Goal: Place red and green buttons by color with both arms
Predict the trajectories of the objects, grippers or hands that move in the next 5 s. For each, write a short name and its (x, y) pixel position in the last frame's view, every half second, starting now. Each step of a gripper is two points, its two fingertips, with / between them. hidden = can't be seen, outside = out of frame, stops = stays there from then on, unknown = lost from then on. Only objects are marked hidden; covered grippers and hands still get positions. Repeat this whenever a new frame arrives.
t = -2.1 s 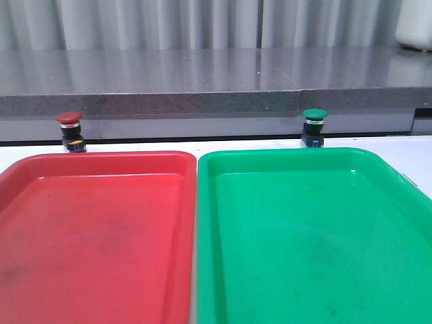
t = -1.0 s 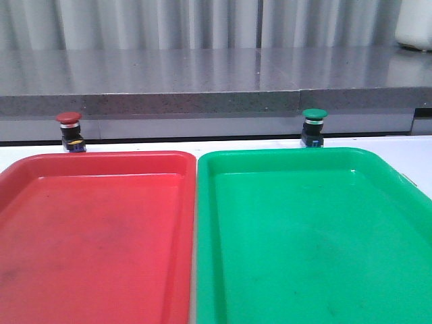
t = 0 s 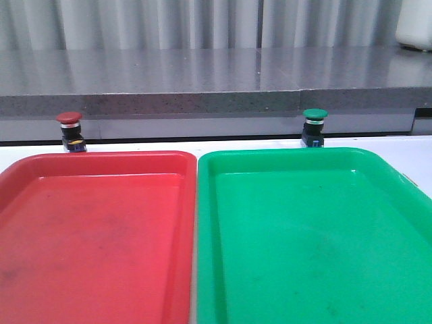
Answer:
red push button: (72, 134) (72, 134) (72, 134) (72, 134) (72, 134) (72, 134) (72, 134) (72, 130) (58, 110) (61, 202) (65, 206)
left gripper: outside outside outside outside (9, 64)/(66, 63) (42, 116)/(92, 114) (49, 126)/(98, 125) (56, 120)/(86, 119) (36, 95)/(76, 93) (36, 187)/(82, 186) (28, 171)/(78, 170)

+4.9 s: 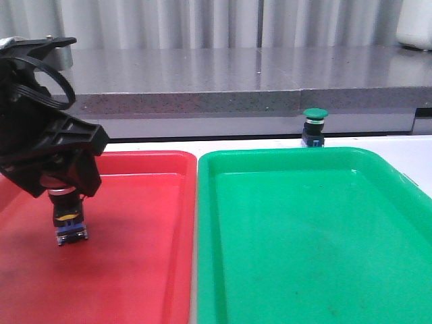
green push button: (314, 130) (314, 130) (314, 130) (314, 130) (314, 130) (314, 130) (314, 130) (314, 130) (318, 120) (327, 108) (329, 184)
left gripper: (36, 197)/(91, 196) (0, 88)/(35, 87) outside outside outside outside outside outside outside outside outside
right gripper: outside outside outside outside outside (396, 76)/(431, 67) (347, 99)/(390, 91) (298, 126)/(346, 119) (308, 121)/(331, 115) (316, 104)/(341, 98) (315, 178)/(345, 167)

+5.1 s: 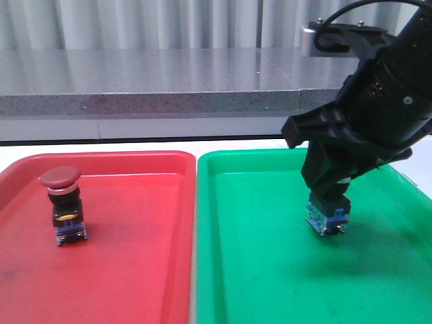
right gripper: (315, 192)/(346, 180) (309, 175)/(355, 158) (339, 67)/(395, 41) outside outside outside outside outside outside outside outside

